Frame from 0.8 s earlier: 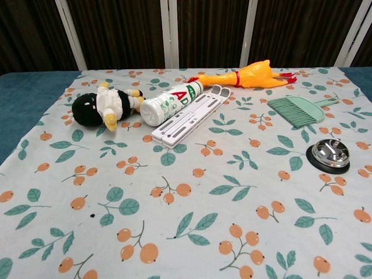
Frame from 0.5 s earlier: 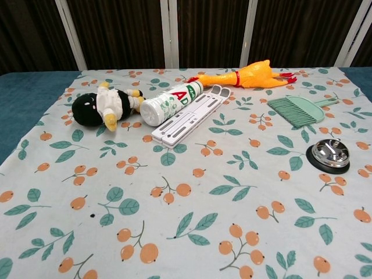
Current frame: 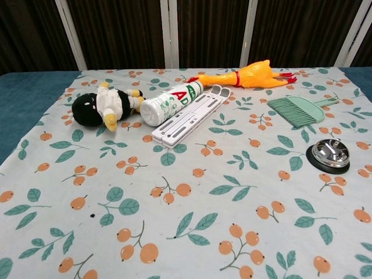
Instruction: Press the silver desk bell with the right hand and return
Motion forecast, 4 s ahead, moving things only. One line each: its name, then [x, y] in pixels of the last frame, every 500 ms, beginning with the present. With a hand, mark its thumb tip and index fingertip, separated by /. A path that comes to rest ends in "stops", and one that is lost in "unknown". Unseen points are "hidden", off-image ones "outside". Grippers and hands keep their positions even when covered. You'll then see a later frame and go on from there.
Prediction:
right robot hand: outside [371, 102]/[363, 78] [345, 113]/[300, 96] [328, 130]/[291, 112] [322, 143]/[288, 126] [321, 141]/[286, 122] [362, 81]/[325, 50] outside outside

